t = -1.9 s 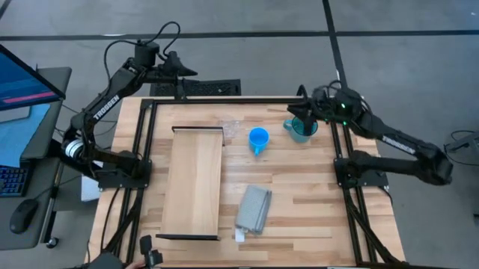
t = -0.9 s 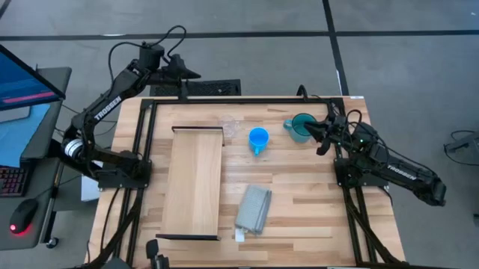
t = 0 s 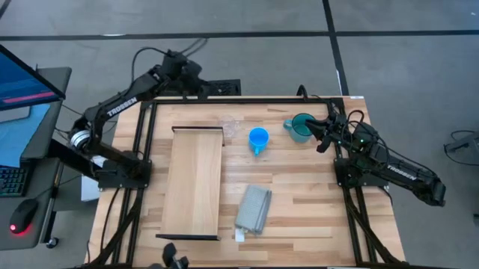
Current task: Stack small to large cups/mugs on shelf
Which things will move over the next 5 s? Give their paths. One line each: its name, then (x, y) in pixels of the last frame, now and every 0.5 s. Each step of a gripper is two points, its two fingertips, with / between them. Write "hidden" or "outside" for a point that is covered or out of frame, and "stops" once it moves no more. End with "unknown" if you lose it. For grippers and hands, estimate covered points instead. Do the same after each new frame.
robot's left gripper: (212, 84)/(216, 88) (219, 89)/(225, 92) (219, 103)/(226, 105) (216, 109)/(224, 109) (217, 113)/(225, 113) (220, 121)/(227, 122) (215, 124)/(223, 125) (216, 125)/(223, 126) (218, 125)/(225, 126) (219, 123)/(227, 123) (225, 128)/(232, 129)

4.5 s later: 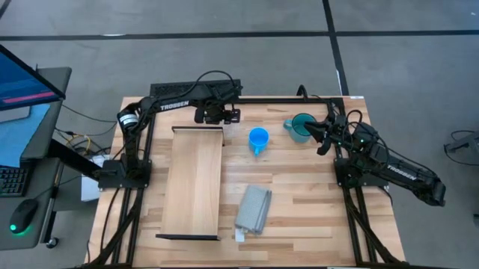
clear plastic cup: (230, 127) (233, 129) (234, 129) (235, 130) (231, 120) (225, 103) (220, 97) (205, 114) (192, 145) (183, 169) (181, 196)
robot's left gripper: (219, 123)/(227, 123) (225, 128)/(232, 129) (228, 129)/(230, 129) (229, 128)/(229, 128) (229, 113)/(229, 113) (213, 95)/(213, 95) (207, 91)/(207, 91) (191, 111)/(191, 111) (180, 143)/(180, 143) (170, 171)/(170, 171) (168, 194)/(168, 194)
robot's right gripper: (304, 125)/(305, 122) (304, 125)/(305, 122) (304, 126)/(305, 123) (304, 126)/(304, 123) (304, 126)/(304, 123) (303, 127)/(304, 123) (302, 128)/(303, 125) (300, 134)/(301, 132) stops

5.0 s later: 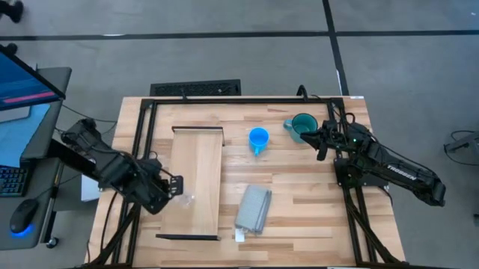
clear plastic cup: (181, 196) (187, 201) (193, 206) (193, 211) stops
robot's left gripper: (168, 194)/(168, 194) (177, 202)/(177, 202) (178, 206)/(178, 206) (180, 207)/(180, 207) (180, 207)/(180, 207) (180, 206)/(182, 206) (176, 207)/(184, 207) (179, 212)/(186, 211) (178, 214)/(185, 214) (179, 218)/(186, 217) (181, 219)/(189, 218)

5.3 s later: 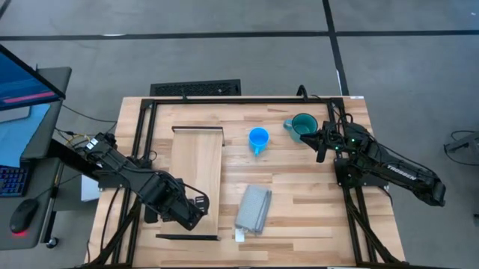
small blue mug: (258, 140) (258, 140) (258, 140) (258, 140) (258, 140) (258, 140) (258, 140) (258, 140) (258, 140) (253, 136) (246, 131)
robot's left gripper: (181, 217)/(188, 216) (178, 212)/(185, 211) (175, 204)/(182, 203) (180, 149)/(185, 150) (155, 111)/(159, 114) (145, 111)/(148, 114) (155, 123)/(157, 129) stops
robot's right gripper: (299, 138)/(300, 135) (299, 138)/(300, 135) (299, 138)/(300, 135) (300, 135)/(301, 133) (305, 122)/(306, 120) (302, 126)/(302, 123) (285, 133)/(286, 130) (269, 137)/(270, 135) (268, 144)/(268, 144) (268, 146)/(268, 146) (258, 144)/(258, 144)

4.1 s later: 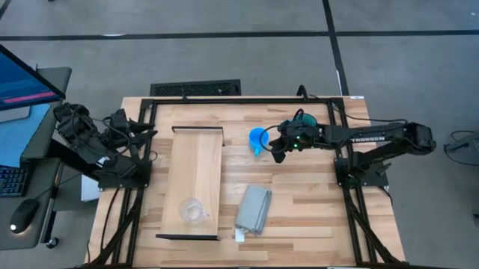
small blue mug: (258, 140) (251, 135) (244, 130) (237, 126) (235, 124) stops
robot's left gripper: (156, 126)/(159, 132) (155, 125)/(158, 131) (155, 126)/(158, 131) (156, 128)/(158, 133) (156, 128)/(158, 134) (155, 127)/(158, 132) (154, 122)/(156, 127) (150, 115)/(152, 117) (155, 117)/(155, 117) (173, 115)/(173, 115) (190, 106)/(190, 106)
robot's right gripper: (268, 144)/(268, 144) (268, 147)/(268, 147) (255, 142)/(255, 142) (241, 134)/(242, 134) (239, 132)/(239, 132) (245, 129)/(245, 129) (266, 117)/(266, 117) (274, 112)/(275, 112) (272, 115)/(273, 115) (270, 120)/(271, 120) (281, 118)/(281, 118)

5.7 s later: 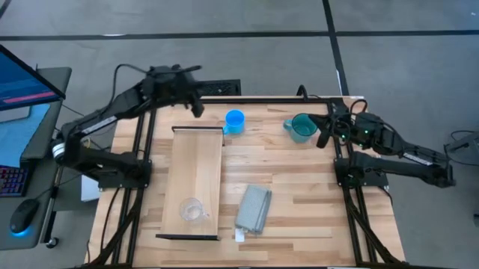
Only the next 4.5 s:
robot's left gripper: (207, 84)/(210, 88) (223, 81)/(225, 90) (234, 90)/(233, 95) (239, 98)/(239, 100) (241, 102)/(241, 102) (243, 98)/(243, 105) (240, 101)/(239, 107) (239, 104)/(239, 111) stops
robot's right gripper: (308, 116)/(308, 115) (308, 119)/(309, 118) (308, 121)/(309, 120) (309, 123)/(309, 122) stops

